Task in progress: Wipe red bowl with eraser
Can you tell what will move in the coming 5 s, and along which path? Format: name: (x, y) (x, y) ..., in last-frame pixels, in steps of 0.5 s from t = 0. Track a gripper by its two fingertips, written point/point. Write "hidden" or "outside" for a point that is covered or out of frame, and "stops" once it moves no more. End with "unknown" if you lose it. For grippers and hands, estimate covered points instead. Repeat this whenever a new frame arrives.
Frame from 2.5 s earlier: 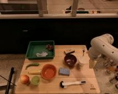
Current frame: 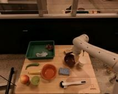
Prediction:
robot's right gripper: (76, 62)/(72, 52) (74, 62)/(70, 52) (74, 60)/(70, 50) (74, 57)/(70, 47) (76, 54)/(69, 46) (75, 53)/(69, 45) (74, 53)/(67, 46) (73, 55)/(66, 47) (73, 55)/(66, 48) (73, 56)/(67, 49) (73, 56)/(67, 50)

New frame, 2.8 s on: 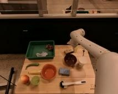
robot's right gripper: (75, 53)/(68, 45) (73, 54)/(67, 46) (73, 55)/(66, 48) (73, 56)/(66, 48) (73, 56)/(67, 49) (72, 53)/(69, 50) (71, 51)/(70, 51) (70, 51)/(69, 51) (72, 53)/(67, 49) (74, 54)/(66, 47) (74, 54)/(66, 48)

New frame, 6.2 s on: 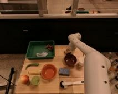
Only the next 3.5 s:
wooden eraser with black felt: (69, 52) (70, 52) (70, 52) (70, 52) (71, 52) (71, 52) stops
robot's right gripper: (73, 56)/(69, 52) (72, 53)/(71, 53) (71, 51)/(71, 51) (71, 50)/(71, 49) (72, 50)/(71, 50) (72, 51)/(71, 51) (71, 52)/(71, 51) (71, 53)/(70, 52)

